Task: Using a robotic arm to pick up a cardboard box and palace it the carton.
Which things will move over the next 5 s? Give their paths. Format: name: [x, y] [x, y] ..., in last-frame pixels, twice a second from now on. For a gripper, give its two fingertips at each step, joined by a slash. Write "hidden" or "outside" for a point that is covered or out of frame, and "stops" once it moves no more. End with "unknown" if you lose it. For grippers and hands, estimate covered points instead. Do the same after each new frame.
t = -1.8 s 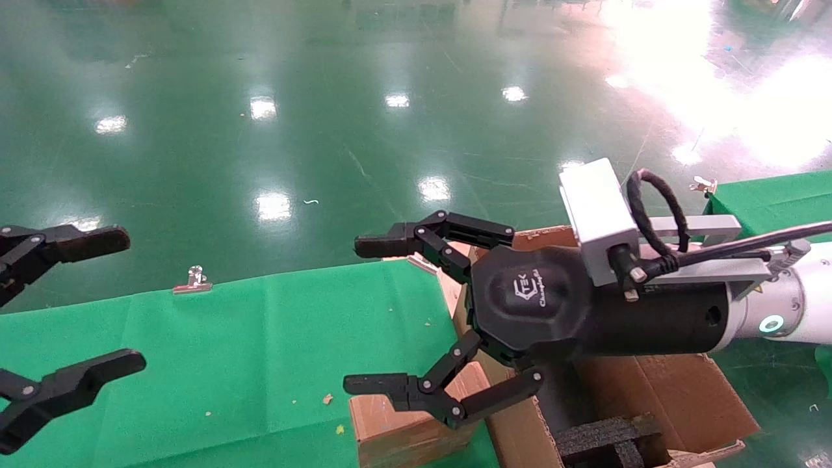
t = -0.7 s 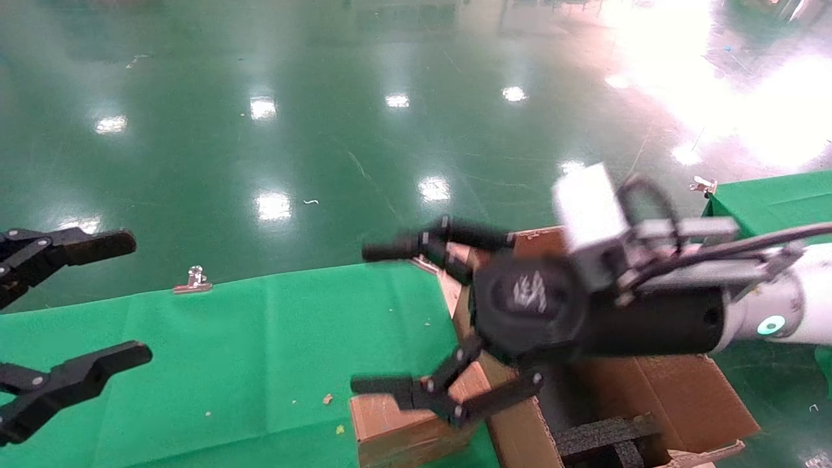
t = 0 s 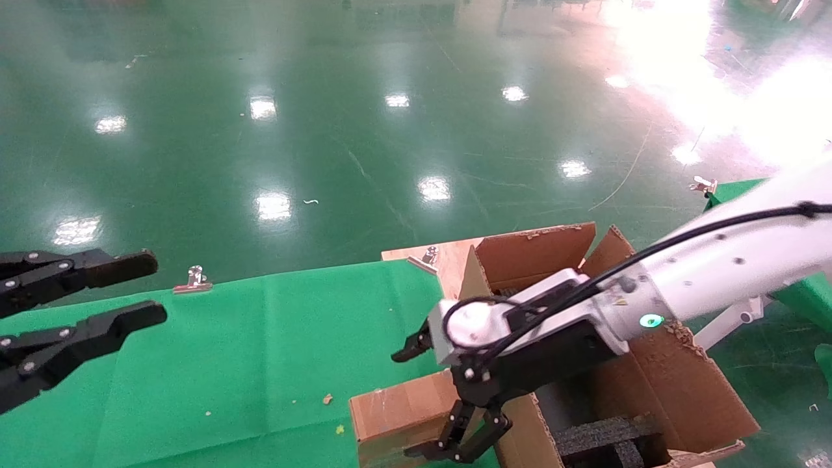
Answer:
small cardboard box: [419, 420] [419, 420] [419, 420] [420, 423] [424, 429] [416, 398] [412, 306] [472, 233] [610, 255] [662, 313] [690, 347]
robot's left gripper: [45, 342]/[36, 281] [50, 317]/[48, 301] [50, 313]/[49, 304] [49, 327]/[44, 292] [36, 359]/[25, 272] [21, 379]/[8, 262] stops
robot's right gripper: [407, 446]/[395, 370] [429, 451]/[405, 384] [438, 454]/[410, 391] [435, 451]/[410, 396] [427, 443]/[411, 408] [414, 405]/[406, 387] [407, 269]/[401, 251] [501, 208]/[497, 191] [629, 250]/[628, 235] [678, 306]/[683, 296] [701, 320]/[709, 314]

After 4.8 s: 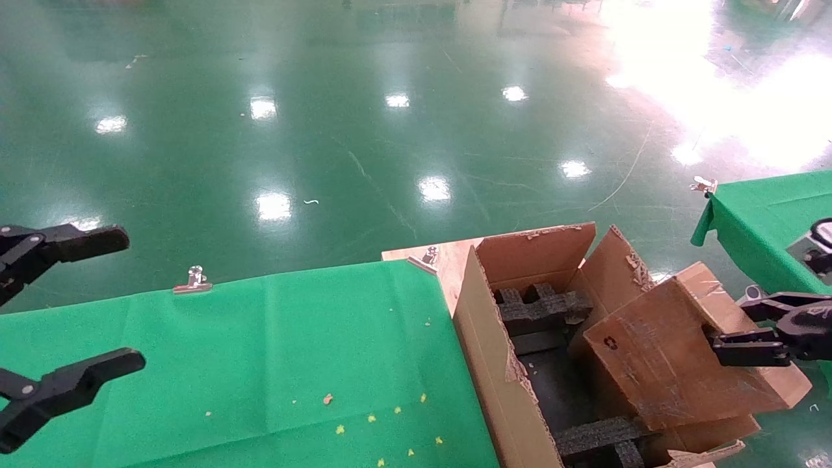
small cardboard box: [693, 348] [684, 345] [676, 342] [672, 351] [663, 334] [663, 325] [651, 337] [635, 351] [625, 363] [622, 371] [616, 372]
robot's right gripper: [697, 320]/[704, 313] [695, 318]/[704, 314] [691, 321]/[700, 318] [683, 329]/[693, 327] [666, 300]/[676, 298] [668, 293]/[678, 291] [656, 308]/[665, 305] [635, 325]/[643, 322] [622, 350]/[630, 347] [618, 364]/[626, 360] [616, 363]/[628, 358]

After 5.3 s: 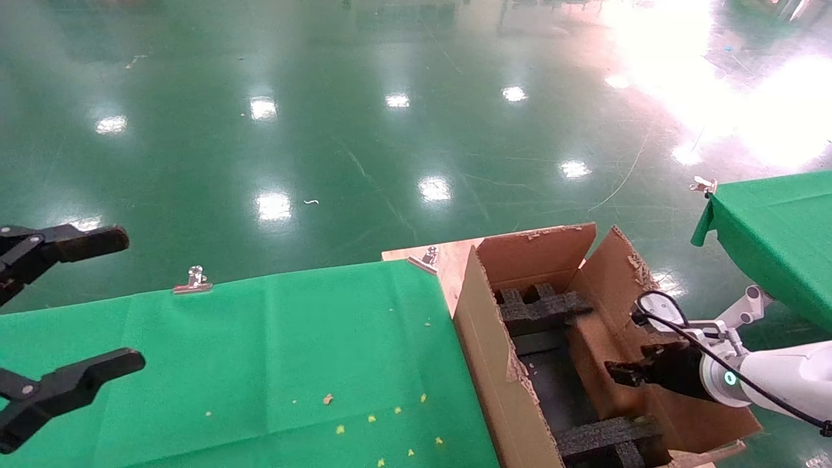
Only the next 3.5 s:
robot's right gripper: [613, 359]/[633, 351] [593, 308]/[628, 293] [510, 227]/[549, 202] [465, 215]/[502, 184] [476, 214]/[514, 188] [449, 255]/[484, 229] [388, 301]/[417, 261] [350, 348]/[363, 259]

